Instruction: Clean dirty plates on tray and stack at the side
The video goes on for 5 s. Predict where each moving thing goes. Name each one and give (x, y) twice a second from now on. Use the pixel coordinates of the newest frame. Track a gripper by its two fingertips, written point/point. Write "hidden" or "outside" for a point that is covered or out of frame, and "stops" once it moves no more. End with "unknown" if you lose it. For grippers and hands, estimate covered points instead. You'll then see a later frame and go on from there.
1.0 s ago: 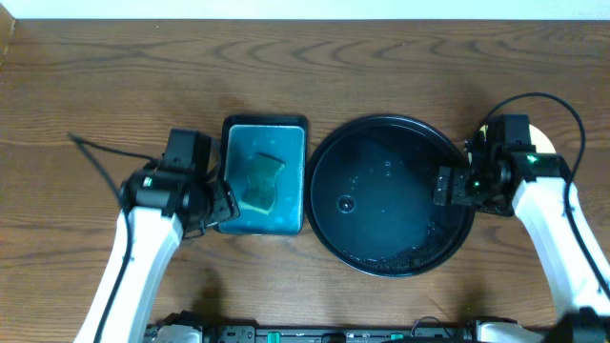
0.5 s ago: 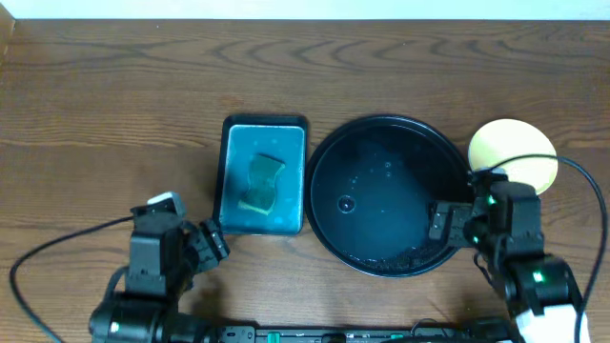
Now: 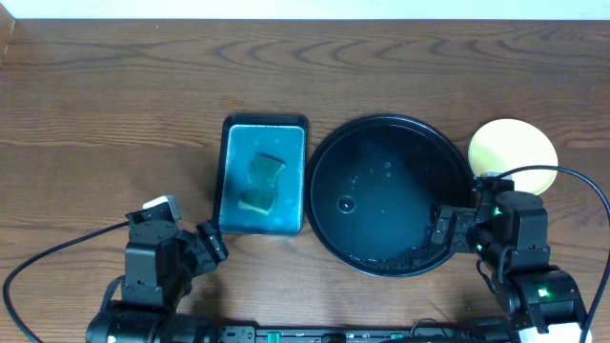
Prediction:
robot's left gripper: (174, 239)/(212, 225) (174, 240)/(212, 225) (174, 240)/(212, 225) (173, 240)/(212, 225) (173, 240)/(212, 225) (173, 240)/(212, 225) (173, 240)/(212, 225) (173, 240)/(212, 225) (167, 241)/(205, 226) (165, 222)/(201, 210) (173, 195)/(214, 194)
robot's right gripper: (433, 207)/(482, 210) (433, 207)/(482, 210) (436, 212)/(485, 216) (443, 188)/(493, 188) (440, 191)/(493, 186) (433, 199)/(485, 193) stops

